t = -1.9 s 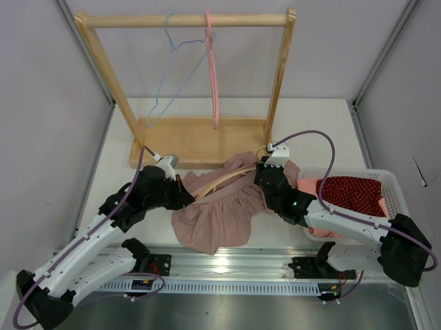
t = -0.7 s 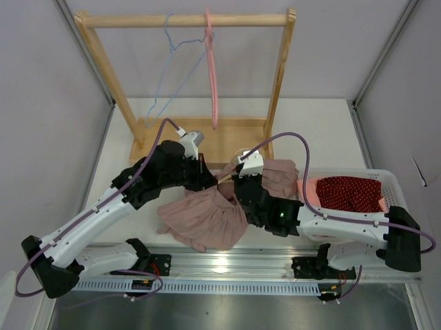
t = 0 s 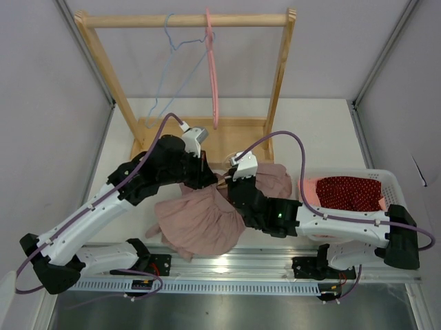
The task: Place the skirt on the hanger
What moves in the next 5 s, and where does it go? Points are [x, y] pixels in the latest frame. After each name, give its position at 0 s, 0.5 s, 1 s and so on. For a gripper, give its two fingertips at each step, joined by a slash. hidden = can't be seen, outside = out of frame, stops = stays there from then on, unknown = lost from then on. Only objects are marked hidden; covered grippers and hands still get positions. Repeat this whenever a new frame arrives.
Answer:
dusty pink skirt: [216, 210] [212, 212] [212, 213] [212, 214] [201, 216] [197, 216] [190, 215] [178, 210] [163, 201] [149, 176] [148, 152]
cream plastic hanger: [223, 182] [222, 180] [222, 180] [222, 180] [218, 179] [215, 179] [206, 177] [181, 169] [152, 160] [132, 135] [135, 111]
robot's left gripper: [217, 180]/[217, 180] [211, 175]/[223, 182] [207, 170]/[219, 180] [214, 179]/[223, 189] [210, 184]/[211, 186] [202, 186]/[204, 188] [199, 188]/[200, 190] [174, 184]/[176, 185] [149, 178]/[152, 178] [134, 158]/[136, 158] [129, 127]/[131, 127]
robot's right gripper: [231, 171]/[231, 171] [228, 169]/[228, 169] [229, 169]/[229, 169] [230, 168]/[230, 168] [229, 165]/[244, 161] [235, 165]/[250, 162] [237, 171]/[237, 171] [237, 160]/[246, 159] [241, 152]/[251, 151] [244, 149]/[253, 148] [244, 148]/[253, 147]

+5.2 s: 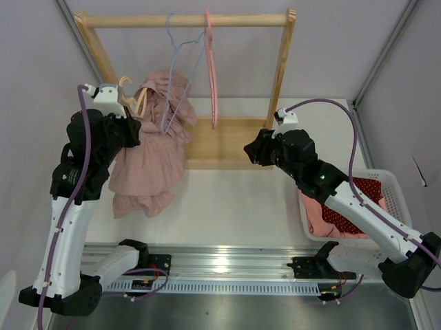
dusty pink skirt: [150, 144] [143, 140] [138, 116] [140, 94] [143, 88] [144, 85] [146, 83] [142, 91] [137, 98] [135, 98] [131, 97]
cream plastic hanger: [140, 104] [134, 98] [119, 70] [119, 49] [123, 42] [126, 39] [129, 36] [125, 40] [122, 44] stops
robot's left gripper: [135, 122]/[138, 122] [130, 117]/[133, 117] [116, 91]/[119, 91] [116, 70]/[119, 70] [129, 68]/[132, 68] [125, 61]/[128, 61] [128, 55]/[130, 55] [124, 59]/[127, 59] [112, 69]/[131, 66] [92, 82]/[121, 77] [159, 132]/[179, 136]
robot's right gripper: [246, 147]/[254, 146] [248, 145]/[256, 144] [249, 144]/[257, 144] [250, 142]/[257, 141] [251, 139]/[258, 138] [253, 137]/[259, 136] [253, 136]/[259, 136] [253, 138]/[260, 137] [254, 141]/[261, 141] [260, 140]/[268, 140] [297, 161]/[308, 166]

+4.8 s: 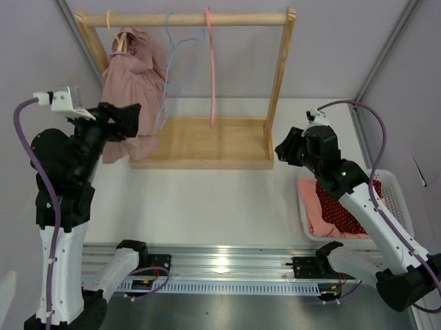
dusty pink skirt: [133, 98] [129, 97] [127, 97] stops
red polka-dot skirt: [348, 203] [347, 204] [346, 204] [344, 197] [335, 160] [275, 184] [255, 187] [241, 199] [234, 208] stops
robot's left gripper: [116, 104]/[140, 103] [175, 158]/[191, 161] [191, 169]/[205, 174] [200, 176]/[215, 180] [199, 175]/[214, 179] [187, 175]/[203, 181] [190, 191]/[204, 195] [185, 191]/[200, 192] [174, 183]/[190, 181] [190, 190]/[208, 190] [194, 192]/[212, 194]
robot's right gripper: [277, 148]/[286, 150] [318, 181]/[331, 189] [330, 184]/[343, 197] [335, 181]/[335, 181] [327, 134]/[327, 134] [253, 155]/[253, 155] [223, 168]/[223, 168] [211, 173]/[211, 173] [220, 190]/[237, 190] [265, 174]/[280, 179] [269, 180]/[285, 185]

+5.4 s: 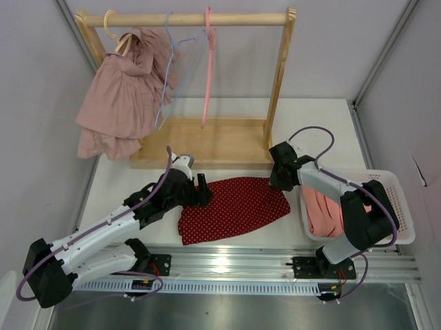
red polka-dot skirt: [232, 210] [223, 211] [220, 214] [220, 217] [220, 217] [220, 217] [220, 217] [220, 216] [226, 200] [238, 167] [223, 178]
robot's left gripper: [193, 193]/[211, 194] [188, 190]/[204, 190] [195, 197]/[207, 197] [202, 213]/[210, 214] [205, 216]/[216, 216] [205, 212]/[219, 213] [207, 218]/[221, 219] [212, 218]/[217, 219] [211, 214]/[211, 214] [184, 153]/[184, 153] [168, 157]/[168, 157]
robot's right gripper: [273, 185]/[280, 187] [240, 189]/[240, 189] [214, 226]/[216, 225] [212, 230]/[227, 224] [239, 200]/[255, 199] [260, 181]/[277, 184] [259, 187]/[275, 190] [267, 189]/[268, 190] [271, 183]/[272, 184] [285, 129]/[286, 129] [283, 137]/[285, 137]

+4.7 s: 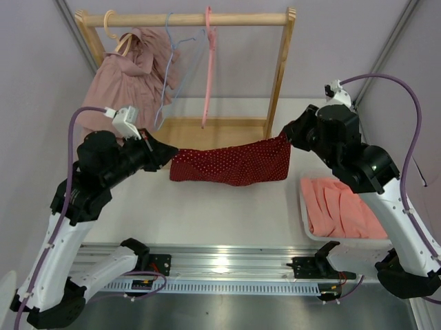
red polka-dot skirt: [233, 164] [216, 188] [215, 194] [216, 185] [217, 186] [223, 199] [215, 208] [214, 205] [219, 210] [222, 214] [222, 214]
robot's left gripper: [176, 149]/[176, 149] [158, 161]/[158, 161] [163, 167]/[163, 167] [173, 141]/[173, 141] [174, 146]/[174, 146] [164, 172]/[164, 172] [162, 154]/[162, 154] [177, 158]/[177, 158] [180, 187]/[180, 187] [177, 196]/[185, 192] [174, 185]/[181, 185]
robot's right gripper: [287, 127]/[289, 127] [277, 148]/[278, 148] [267, 149]/[268, 149] [260, 140]/[262, 140] [262, 144]/[264, 144] [283, 157]/[284, 156] [266, 147]/[268, 147] [255, 164]/[256, 164] [263, 184]/[264, 184] [263, 199]/[277, 202] [265, 175]/[279, 179]

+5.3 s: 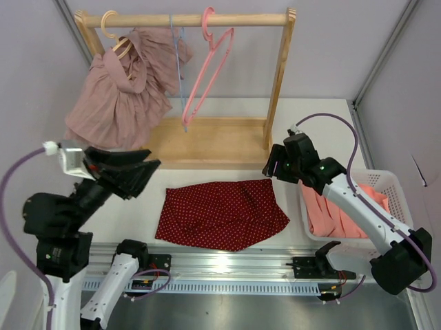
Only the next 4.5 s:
robot's left gripper: [150, 148]/[159, 156] [154, 65]/[171, 63] [163, 54]/[182, 52] [178, 56]/[194, 56] [170, 57]/[188, 56] [170, 50]/[193, 51] [204, 59]/[225, 62] [210, 61]/[221, 62] [213, 61]/[213, 61] [212, 56]/[212, 56]

